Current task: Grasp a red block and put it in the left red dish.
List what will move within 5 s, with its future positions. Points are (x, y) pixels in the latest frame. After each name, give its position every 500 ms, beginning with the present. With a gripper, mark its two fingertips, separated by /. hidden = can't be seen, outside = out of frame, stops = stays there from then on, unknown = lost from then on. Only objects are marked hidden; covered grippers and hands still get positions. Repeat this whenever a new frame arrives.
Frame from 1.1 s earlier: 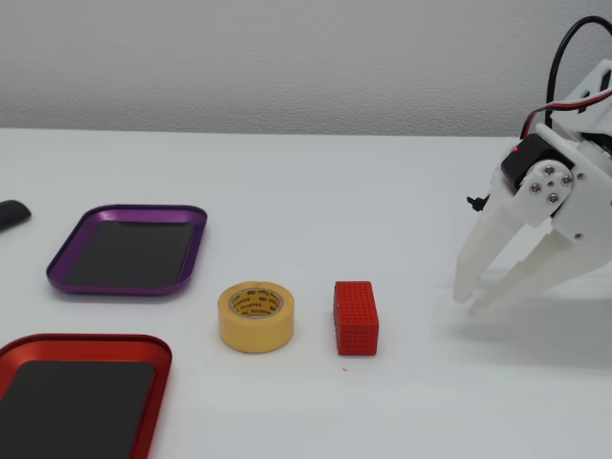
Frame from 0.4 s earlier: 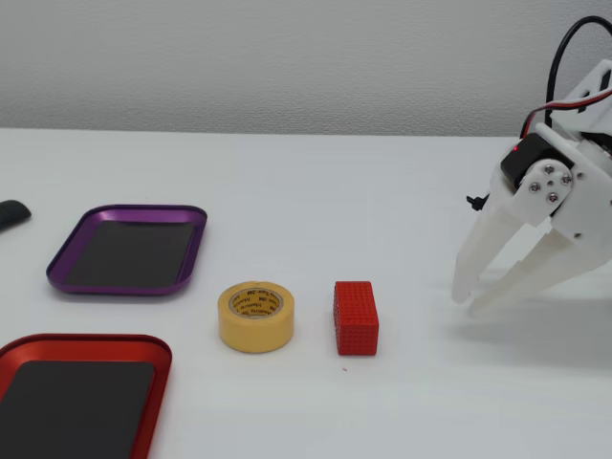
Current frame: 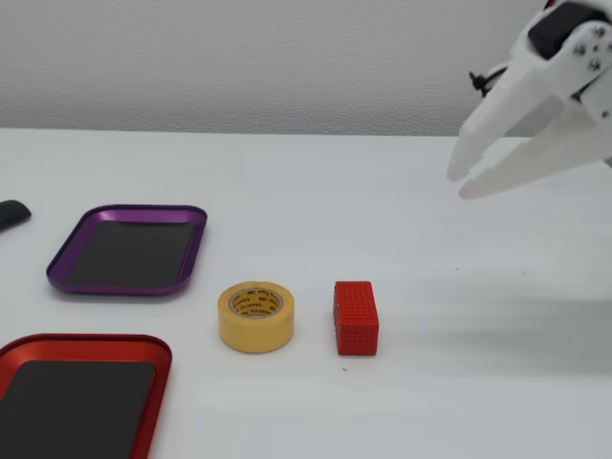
red block: (356, 317) (356, 317) (356, 317) (356, 317) (384, 316) (353, 197) (225, 284) (98, 371) (52, 400) (24, 418) (24, 418)
white robot gripper: (452, 178)/(463, 195) (363, 241)/(469, 261) (315, 287)/(426, 303) (309, 314)/(404, 330) (352, 321)/(412, 326) (317, 189)/(382, 199) (186, 275)/(253, 292) (56, 366)/(131, 374) (68, 369)/(130, 380) (80, 320)/(163, 339) (165, 198)/(286, 233)

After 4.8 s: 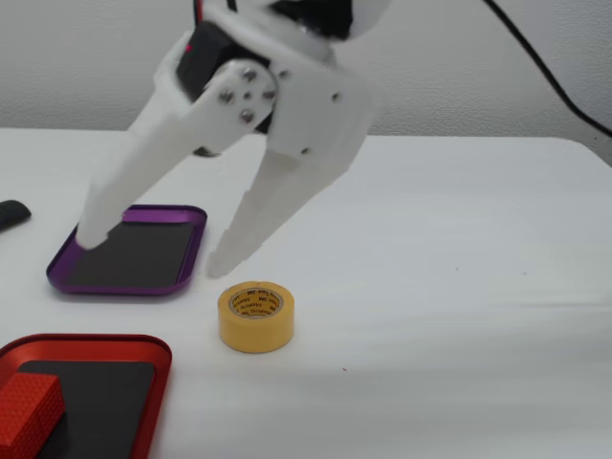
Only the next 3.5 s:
white robot gripper: (87, 244)/(214, 273) (283, 130)/(395, 171) (419, 230)/(498, 264) (405, 237)/(480, 283) (410, 254)/(479, 301) (437, 277)/(494, 311) (458, 290)/(495, 314) (478, 302)/(496, 317)

